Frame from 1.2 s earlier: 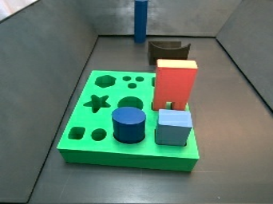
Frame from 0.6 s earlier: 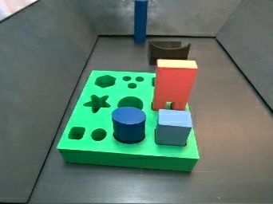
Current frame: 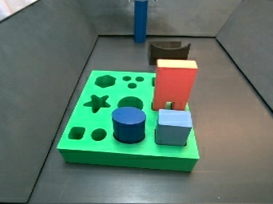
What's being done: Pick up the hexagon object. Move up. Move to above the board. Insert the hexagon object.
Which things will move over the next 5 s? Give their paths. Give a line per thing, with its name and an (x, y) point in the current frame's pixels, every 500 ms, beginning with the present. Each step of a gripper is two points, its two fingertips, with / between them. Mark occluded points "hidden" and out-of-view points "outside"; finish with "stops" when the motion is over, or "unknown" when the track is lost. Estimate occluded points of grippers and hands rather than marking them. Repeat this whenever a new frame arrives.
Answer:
blue hexagonal peg: (140, 21) (141, 21) (142, 21) (143, 18) (143, 14) (146, 9) (148, 4) hidden hidden hidden hidden
gripper: (156, 1)/(132, 2) (149, 8)/(136, 9) (149, 9)/(139, 9) (148, 9)/(138, 9) outside outside outside outside outside outside outside

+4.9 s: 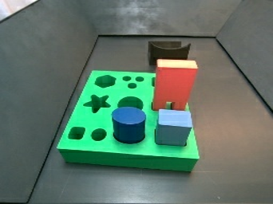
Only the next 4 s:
blue hexagonal peg: hidden (136, 4) (129, 11) (116, 15) (106, 23) (102, 32) (101, 42) (100, 53) (99, 65)
gripper: outside outside outside outside outside (112, 12)/(92, 12) (111, 23)/(92, 22) (110, 39)/(91, 38) (110, 55)/(93, 54)

